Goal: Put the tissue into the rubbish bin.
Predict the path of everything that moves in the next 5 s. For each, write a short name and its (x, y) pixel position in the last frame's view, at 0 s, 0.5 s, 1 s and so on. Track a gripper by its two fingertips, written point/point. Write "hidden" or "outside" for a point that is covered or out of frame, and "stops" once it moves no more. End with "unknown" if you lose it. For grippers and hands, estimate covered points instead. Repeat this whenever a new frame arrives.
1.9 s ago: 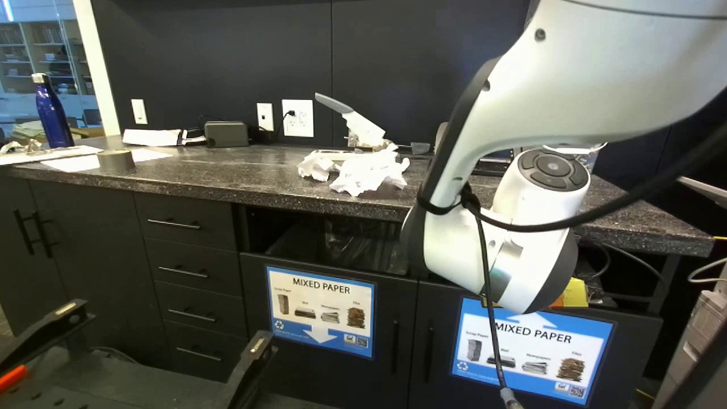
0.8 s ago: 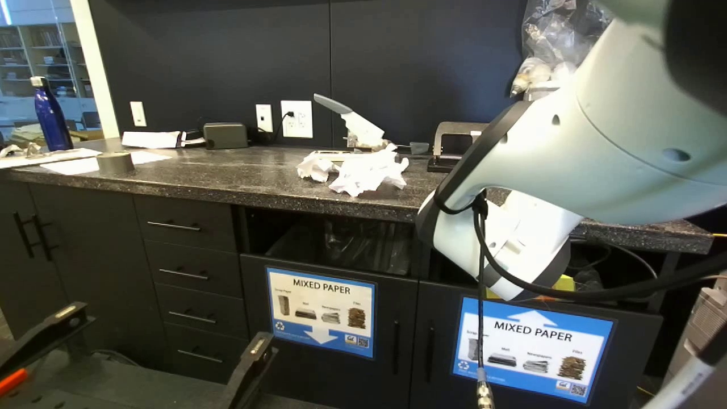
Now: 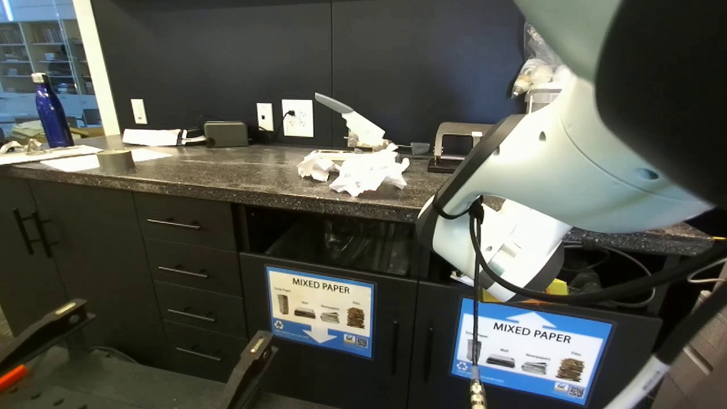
gripper: (496, 272)/(459, 272) (499, 266)/(462, 276) (506, 256)/(469, 269) (493, 258)/(455, 270) (484, 255)/(443, 268) (448, 242)/(402, 256) (414, 166)/(369, 179) (418, 141)/(376, 149) (404, 162)/(367, 163) (396, 173)/(362, 175) (398, 175)/(366, 180)

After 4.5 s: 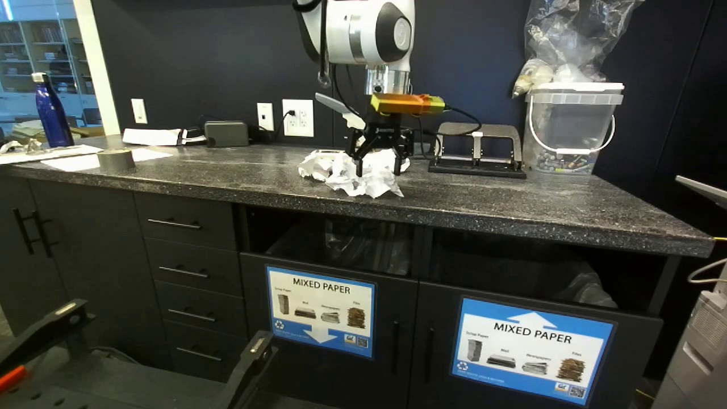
large crumpled white tissue: (363, 176) (358, 174) (353, 173) (352, 175) (352, 176) (337, 191) (321, 205) (283, 260) (299, 261) (324, 262) (321, 270)
gripper: (396, 174)/(362, 176) (398, 174)/(366, 180) (389, 170)/(358, 176) (384, 183)/(363, 187) (376, 188)/(372, 188) (373, 194)/(369, 194) (353, 206)/(348, 206) (307, 273)/(302, 274) (317, 271)/(311, 272) (345, 266)/(340, 267) (340, 275)/(336, 275)

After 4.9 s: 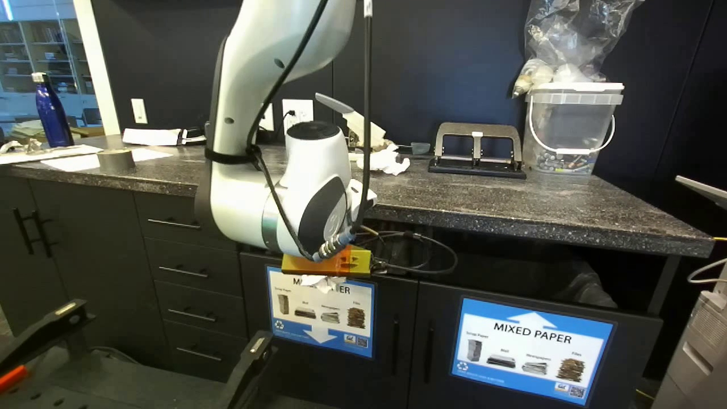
gripper: (339, 276)/(335, 276) (350, 261)/(347, 261) (358, 257)/(354, 257) (355, 258)/(351, 258) (351, 259)/(344, 257) (352, 258)/(327, 254) (340, 248)/(305, 248) (315, 248)/(276, 251) (309, 227)/(266, 232) (334, 157)/(294, 161) (372, 141)/(335, 140)

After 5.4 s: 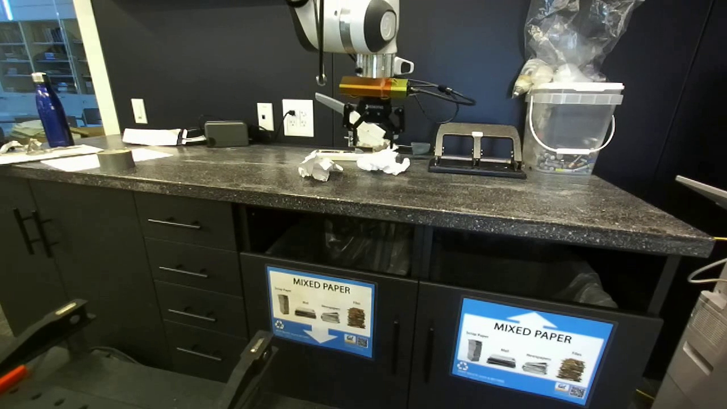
crumpled white tissue: (384, 161) (384, 161) (384, 162) (383, 164) (384, 163) (386, 163) (383, 166) (375, 170) (367, 174) (352, 181) (333, 192)
gripper: (391, 147)/(357, 145) (392, 155)/(361, 152) (397, 161)/(367, 158) (397, 170)/(368, 168) (395, 171)/(372, 170) (391, 173)/(384, 174) (390, 177)/(385, 178) (380, 180)/(374, 180) (371, 186)/(365, 186) (371, 188)/(365, 188) (358, 194)/(352, 194)

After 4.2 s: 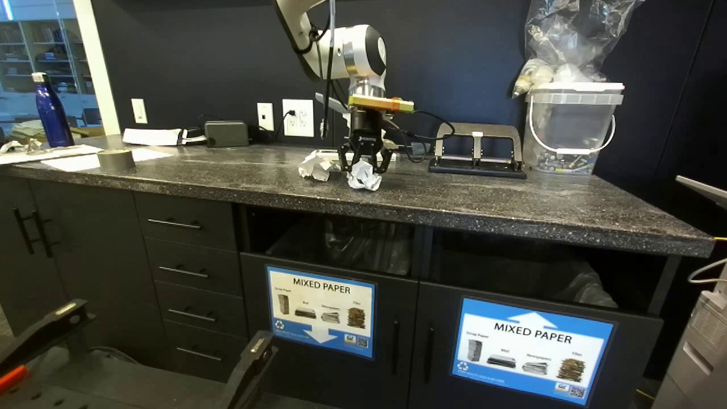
crumpled white tissue: (363, 175) (344, 186) (325, 197) (305, 211) (287, 258) (310, 274) (328, 274) hidden hidden hidden hidden
gripper: (369, 188)/(364, 188) (369, 189)/(364, 189) (350, 197)/(344, 197) (308, 221)/(300, 220) (286, 281)/(277, 281) (317, 283)/(310, 285) (335, 271)/(328, 272) (331, 255)/(326, 256) (329, 255)/(324, 255) (333, 254)/(328, 253) (338, 251)/(329, 251)

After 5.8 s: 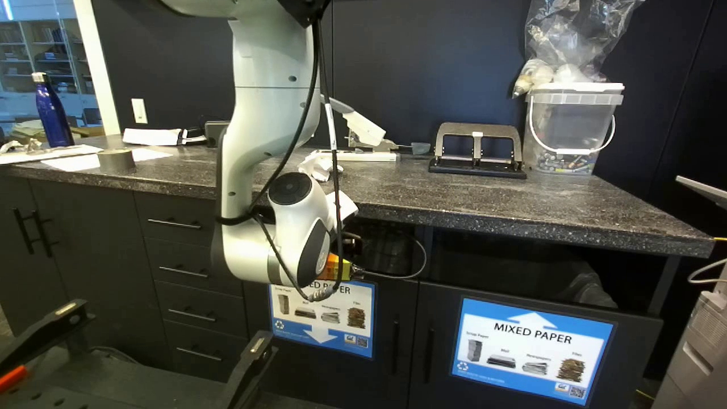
small crumpled white tissue: (319, 167) (319, 167) (319, 167) (319, 167) (319, 167) (319, 167) (321, 167) (324, 166) (317, 176) (307, 189) (298, 202)
gripper: (349, 253)/(317, 252) (327, 255)/(291, 257) (290, 257)/(246, 261) (278, 198)/(232, 206) (308, 131)/(269, 138) (330, 146)/(297, 153) (340, 166)/(309, 172) (335, 174)/(319, 177) (330, 179)/(326, 180) (319, 202)/(315, 202) (305, 214)/(299, 215)

